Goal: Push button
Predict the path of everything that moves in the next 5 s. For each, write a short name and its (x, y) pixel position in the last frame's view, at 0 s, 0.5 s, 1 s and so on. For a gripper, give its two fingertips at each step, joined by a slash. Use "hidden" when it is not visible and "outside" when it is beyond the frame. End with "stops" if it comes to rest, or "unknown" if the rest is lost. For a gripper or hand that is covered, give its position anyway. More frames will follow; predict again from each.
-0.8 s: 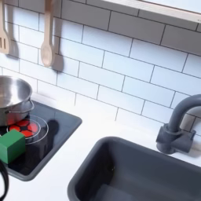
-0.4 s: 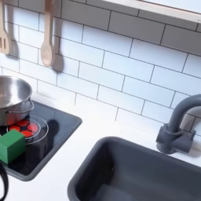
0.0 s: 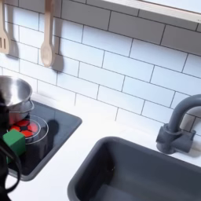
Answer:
black robot gripper: outside (8, 198)/(1, 197) (8, 162)/(2, 161) (4, 133)/(0, 133) outside outside outside outside outside outside outside

